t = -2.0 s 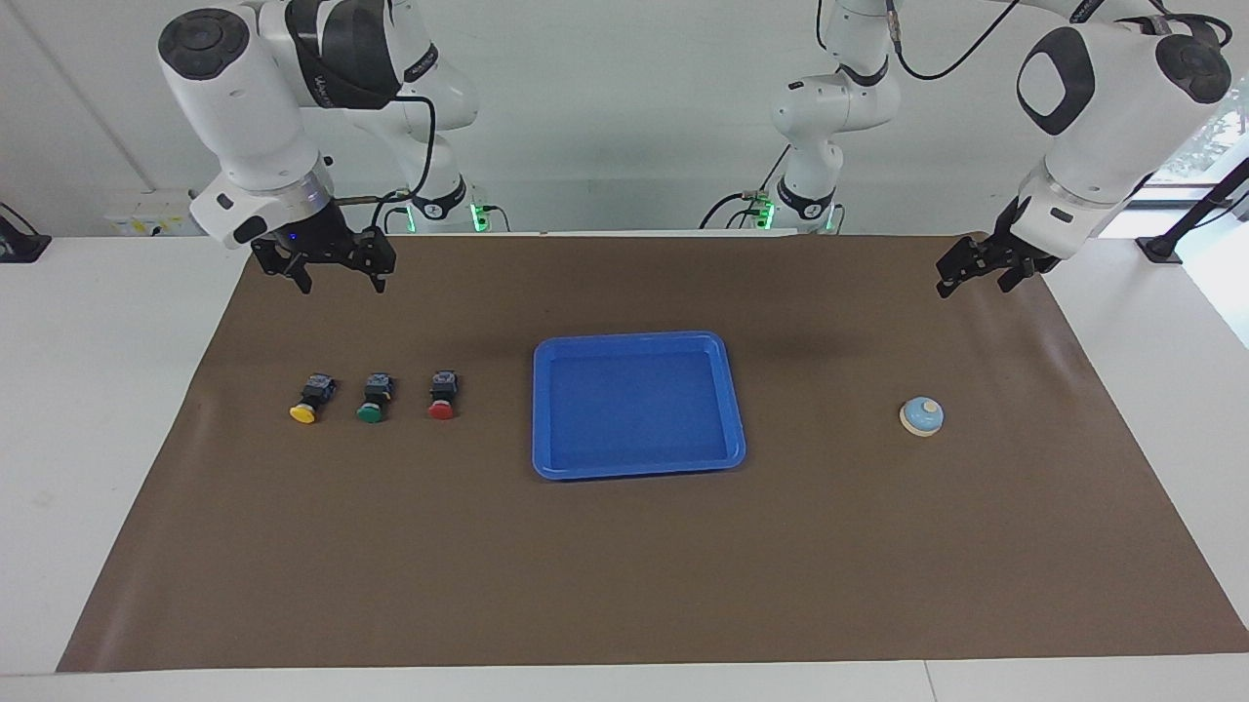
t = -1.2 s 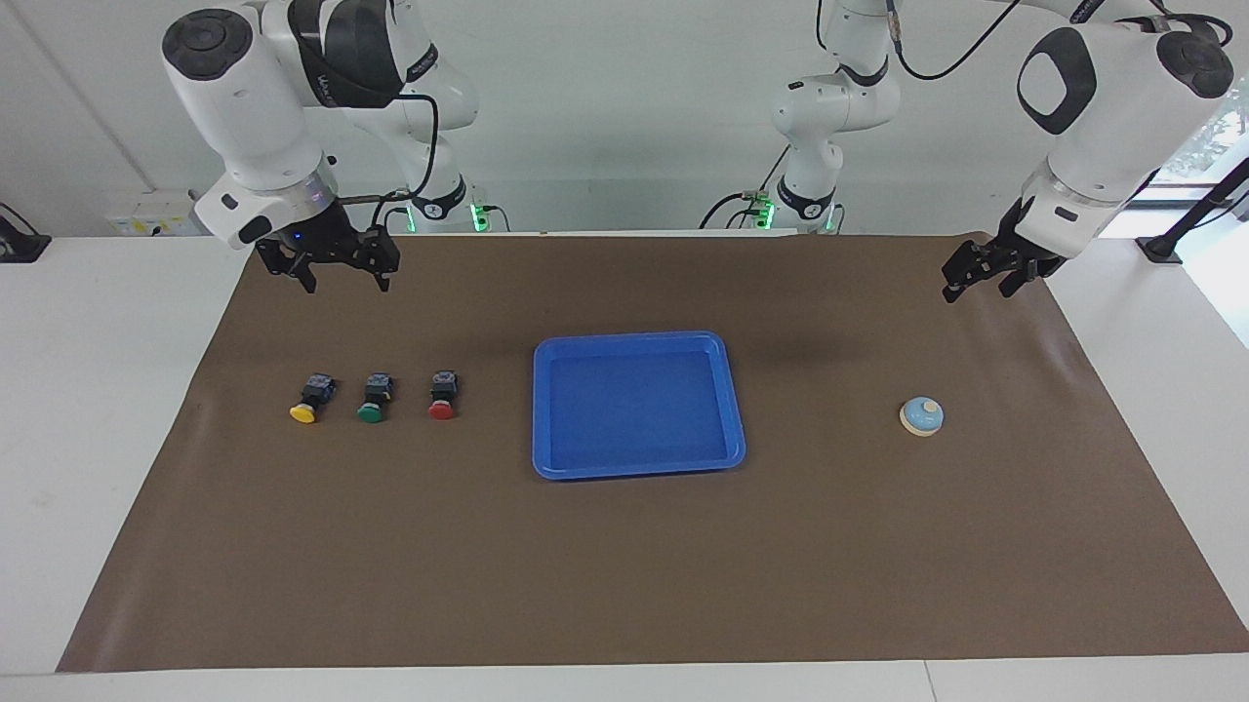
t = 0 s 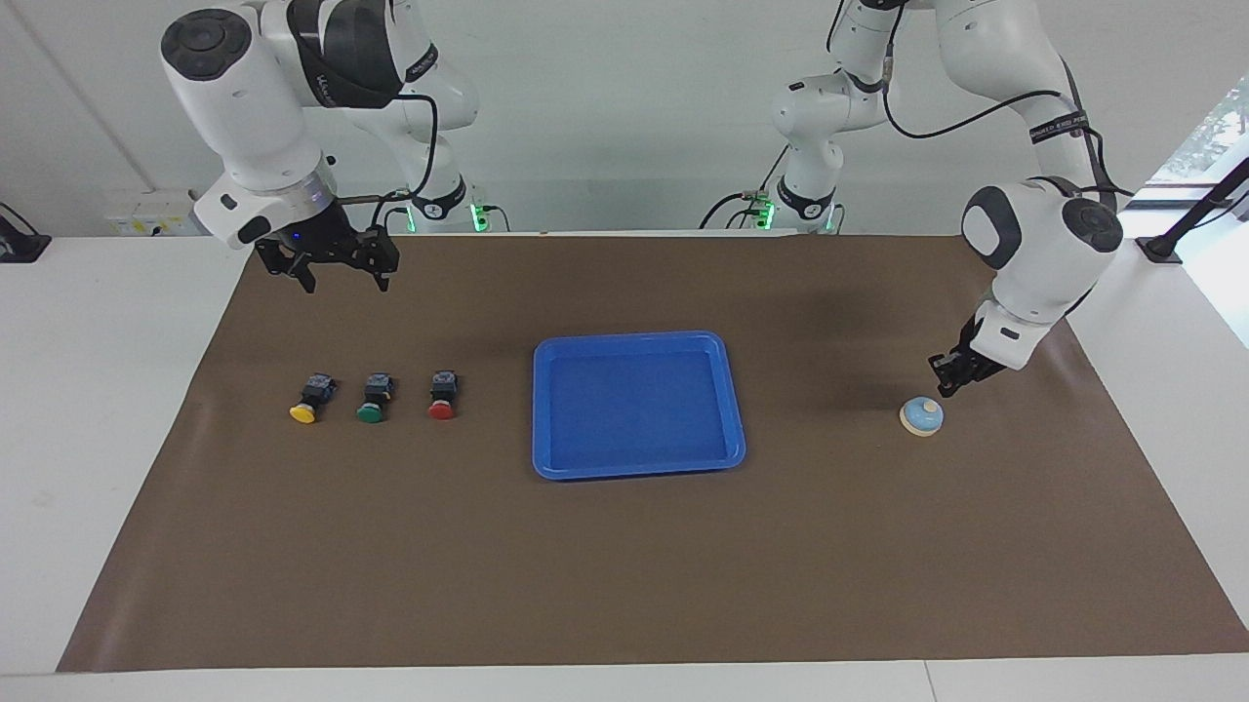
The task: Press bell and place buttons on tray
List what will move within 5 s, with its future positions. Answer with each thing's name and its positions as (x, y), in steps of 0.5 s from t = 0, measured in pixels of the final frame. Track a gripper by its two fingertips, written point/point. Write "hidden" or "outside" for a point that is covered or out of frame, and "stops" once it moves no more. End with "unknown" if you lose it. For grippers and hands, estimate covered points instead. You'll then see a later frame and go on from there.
robot's left gripper: (952, 391)/(952, 391) (939, 403)/(940, 403) (950, 388)/(950, 388) (968, 343)/(995, 340) (946, 278)/(1003, 272) (932, 259)/(990, 255) (927, 257)/(985, 254) (932, 259)/(988, 255) (930, 277)/(987, 273) stops
robot's right gripper: (314, 286)/(382, 285) (314, 286)/(382, 285) (313, 286)/(382, 285) (313, 286)/(382, 285) (313, 286)/(382, 285) (298, 286)/(366, 287) (295, 286)/(363, 287) (246, 330)/(311, 330) (274, 373)/(330, 372) (281, 378)/(335, 378) (283, 383)/(336, 383)

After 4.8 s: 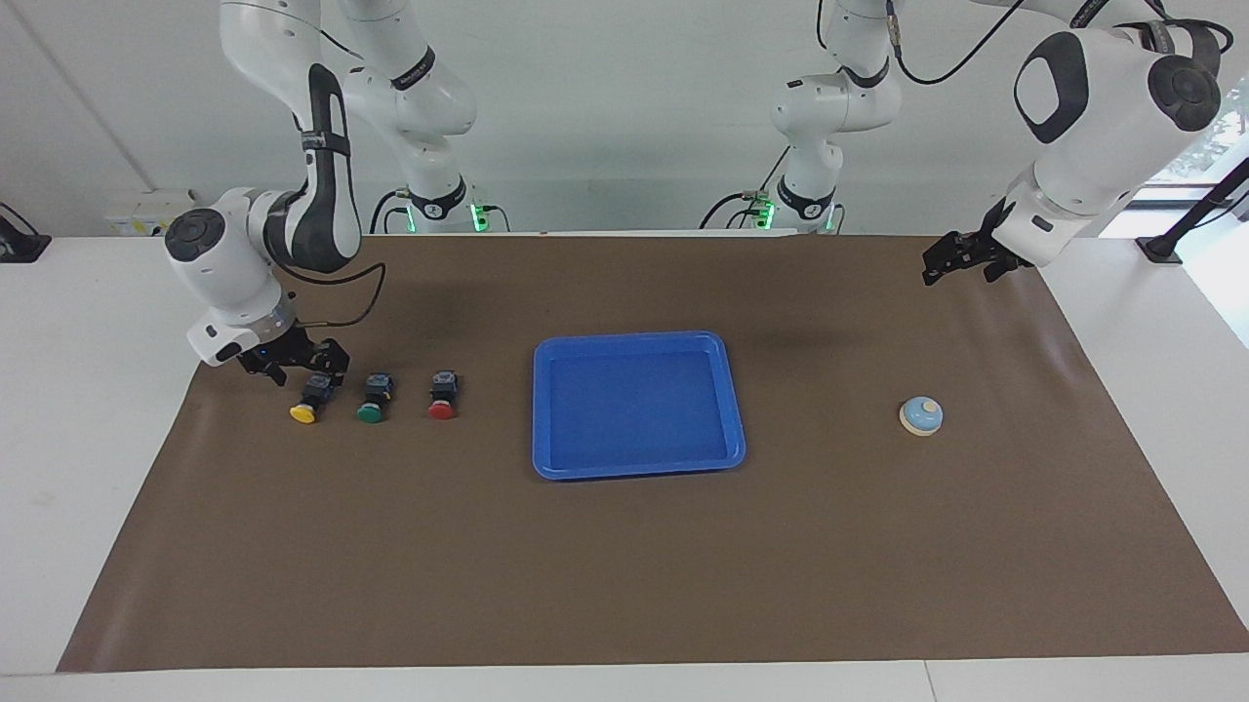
yellow push button: (312, 398) (313, 398) (344, 397) (384, 394) (545, 377) (576, 408) stops
robot's right gripper: (283, 382)/(336, 382) (281, 390)/(334, 390) (303, 398)/(327, 398) (374, 391)/(402, 388) (555, 376)/(580, 375) (565, 414)/(590, 414) (546, 405)/(598, 406) (411, 395)/(473, 394) (336, 383)/(392, 387) (352, 381)/(404, 384) (356, 389)/(383, 390)

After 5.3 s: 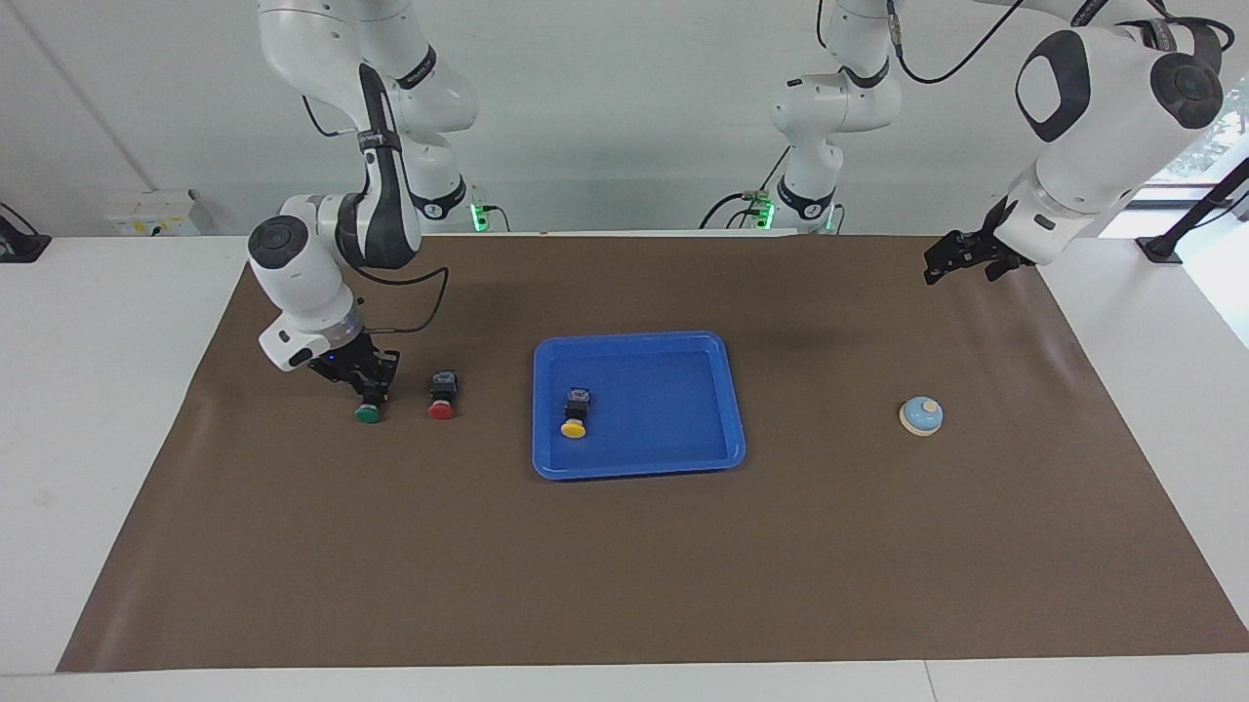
green push button: (371, 398) (367, 400) (367, 400) (375, 395) (452, 389) (557, 396) (622, 400) stops
robot's right gripper: (362, 390)/(382, 391) (357, 393)/(389, 394) (359, 393)/(388, 394) (369, 390)/(392, 390) (483, 370)/(509, 367) (600, 386)/(624, 383) (612, 397)/(634, 394) (607, 402)/(631, 400) (546, 385)/(603, 380) (398, 408)/(458, 409) (407, 390)/(460, 394)

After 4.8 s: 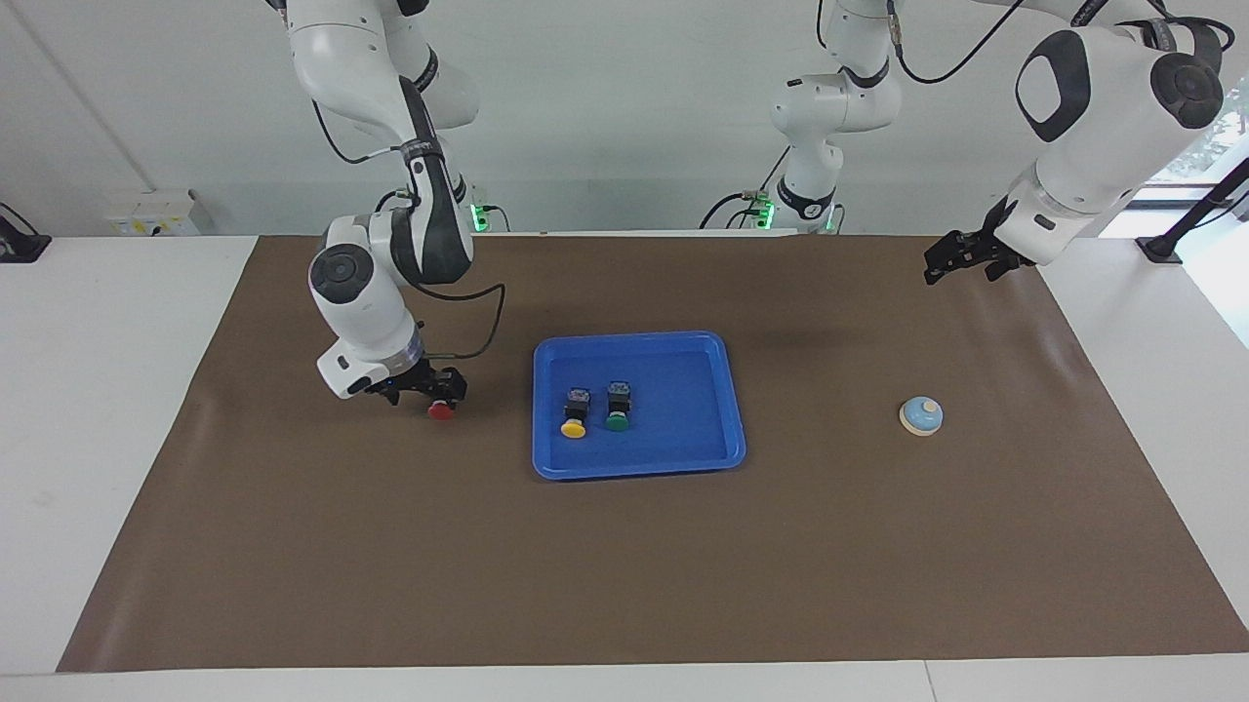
red push button: (443, 394) (443, 394) (442, 394) (473, 392) (587, 372) (648, 385) (654, 396) stops
robot's right gripper: (397, 402)/(450, 406) (415, 387)/(466, 390) (425, 390)/(464, 392) (460, 391)/(483, 390) (580, 367)/(604, 365) (639, 384)/(663, 383) (643, 395)/(666, 394) (642, 394)/(677, 393) (615, 383)/(670, 383) (499, 354)/(564, 353) (406, 309)/(476, 307)

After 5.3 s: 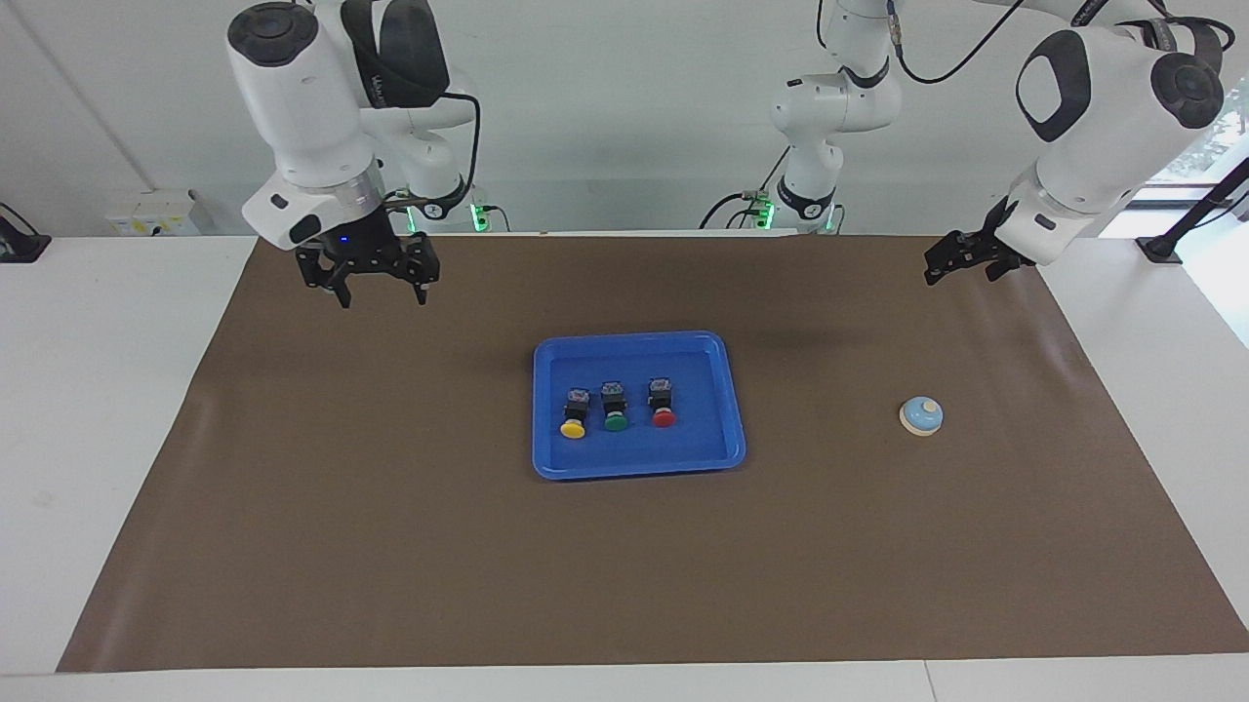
robot's left gripper: (937, 277)/(993, 272) (961, 315)/(990, 309) (962, 365)/(962, 365) (951, 405)/(951, 405) (937, 407)/(937, 407) (940, 371)/(969, 366) (924, 300)/(977, 293) (926, 290)/(980, 283) (930, 292)/(984, 285) stops
robot's right gripper: (347, 302)/(417, 299) (312, 304)/(382, 303) (321, 299)/(389, 297) stops

